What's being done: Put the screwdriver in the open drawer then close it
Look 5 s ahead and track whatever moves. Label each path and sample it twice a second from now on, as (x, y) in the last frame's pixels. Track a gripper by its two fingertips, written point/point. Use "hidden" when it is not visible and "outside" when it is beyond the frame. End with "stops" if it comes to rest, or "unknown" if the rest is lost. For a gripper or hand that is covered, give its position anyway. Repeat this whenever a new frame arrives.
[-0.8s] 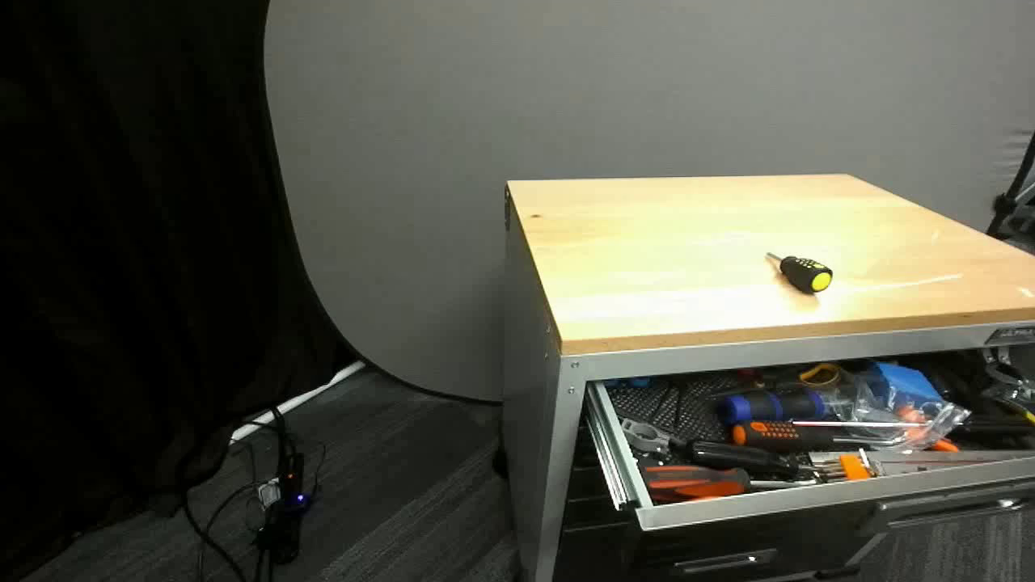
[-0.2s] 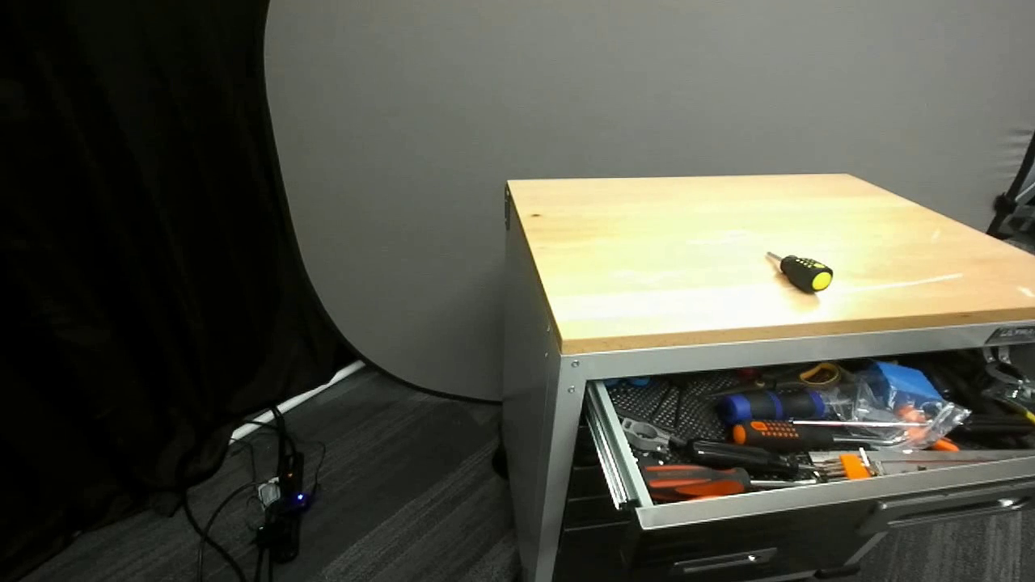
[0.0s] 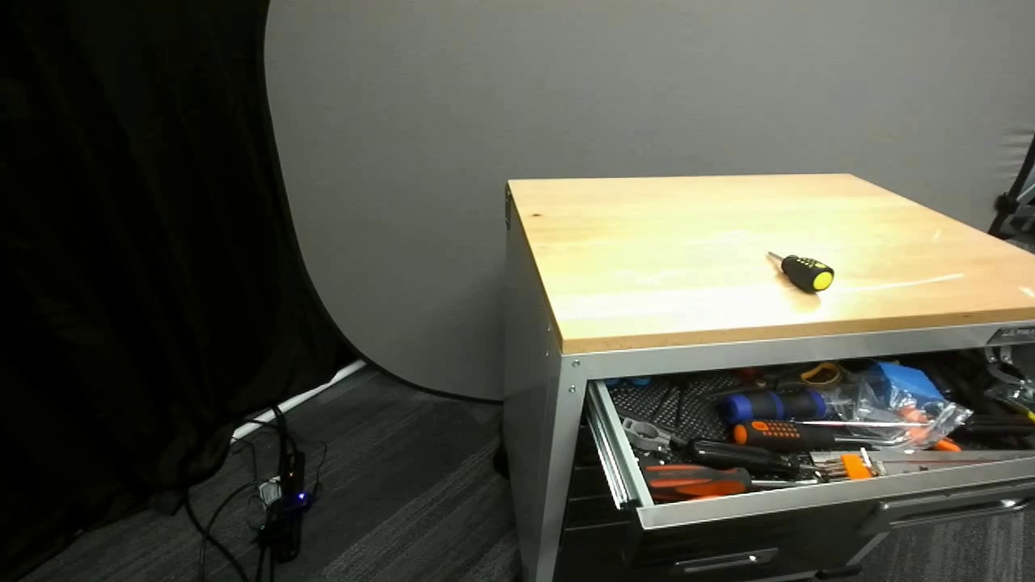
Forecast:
black and yellow stubby screwdriver: (804, 273) (804, 273) (804, 273) (804, 273) (804, 273) (813, 275) (877, 297) (945, 336) (928, 386) (885, 440) (883, 443)
gripper: outside outside/(1006, 214) (894, 239)/(814, 220) (831, 251)/(763, 240) (831, 271)/(771, 263) (809, 276)/(784, 272) (875, 293)/(847, 286) (984, 354)/(947, 347) (952, 373)/(910, 362) (991, 389)/(894, 362) outside/(987, 450)

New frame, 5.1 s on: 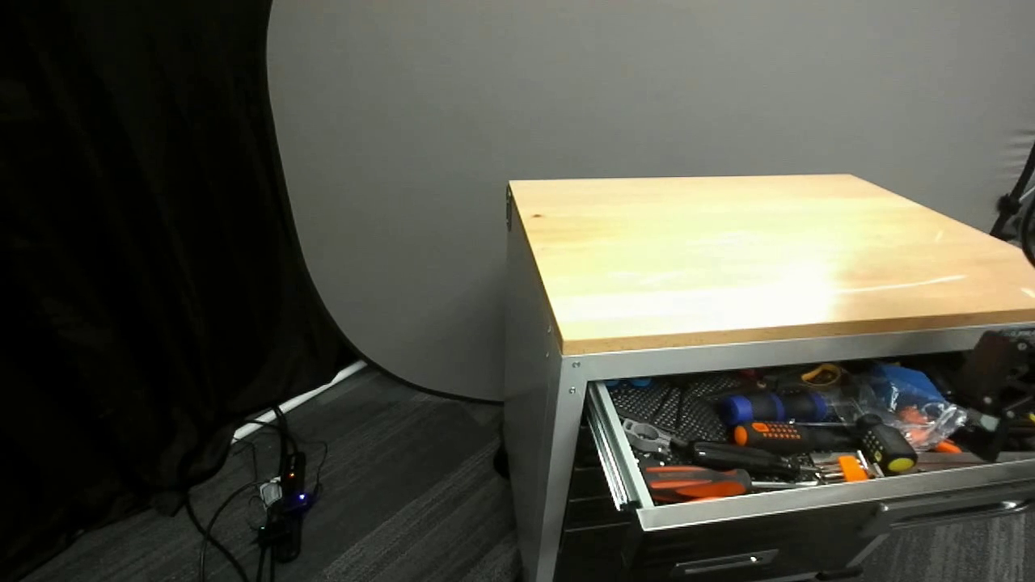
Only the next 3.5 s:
black and yellow stubby screwdriver: (883, 443) (882, 442) (861, 422) (821, 388) (816, 383) (811, 378) stops
metal tool drawer: (838, 448) (837, 447) (824, 432) (807, 410) (803, 406) (800, 402) stops
gripper: outside/(987, 462) (1016, 528)/(946, 509) (957, 497)/(953, 496) (893, 444)/(893, 444) (856, 417)/(856, 417) (843, 416)/(843, 416) (866, 388)/(866, 388) (901, 330)/(856, 323)

